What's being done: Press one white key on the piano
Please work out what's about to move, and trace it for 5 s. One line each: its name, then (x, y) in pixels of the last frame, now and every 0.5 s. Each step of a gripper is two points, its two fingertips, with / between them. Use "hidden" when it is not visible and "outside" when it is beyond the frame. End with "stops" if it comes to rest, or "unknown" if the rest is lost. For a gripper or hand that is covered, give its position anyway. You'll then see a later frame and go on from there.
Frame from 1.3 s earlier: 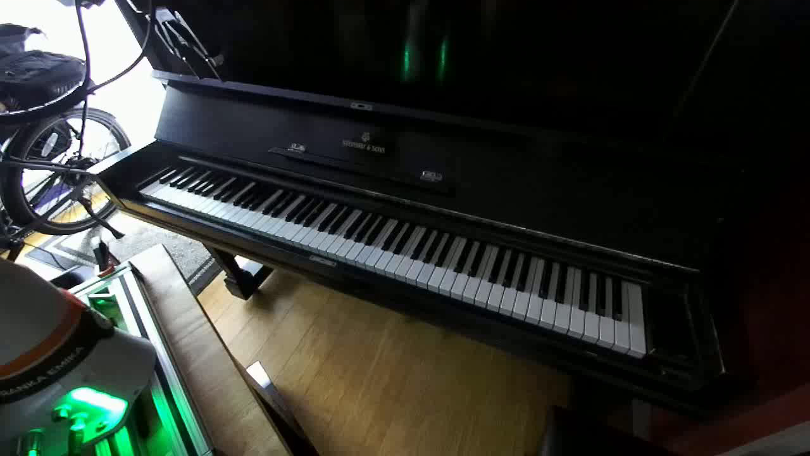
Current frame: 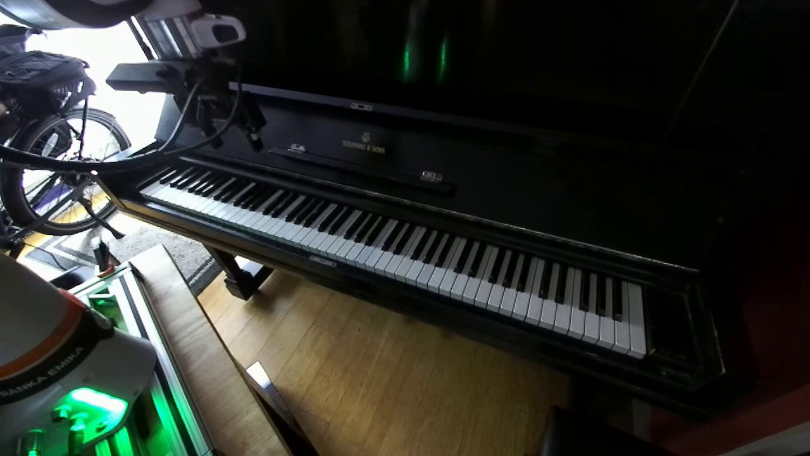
gripper: (260, 149)/(222, 146) (278, 195)/(236, 194) (282, 201)/(240, 199) (312, 210)/(283, 209) (314, 231)/(308, 230) (315, 239)/(315, 239) (324, 242)/(324, 242) (326, 244)/(326, 244) stops

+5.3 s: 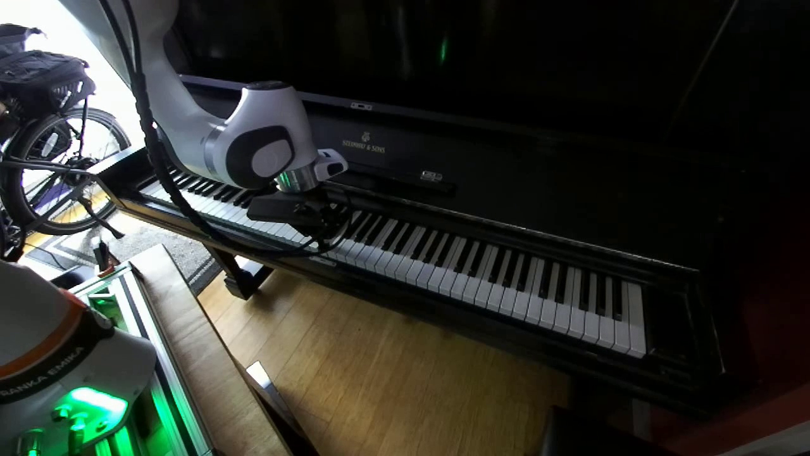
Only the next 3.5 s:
gripper: (326, 248)/(326, 248) (330, 236)/(329, 236) (339, 218)/(331, 219) (346, 209)/(318, 211) (345, 204)/(309, 207) (341, 197)/(304, 200) (328, 182)/(292, 186) (322, 161)/(287, 166)

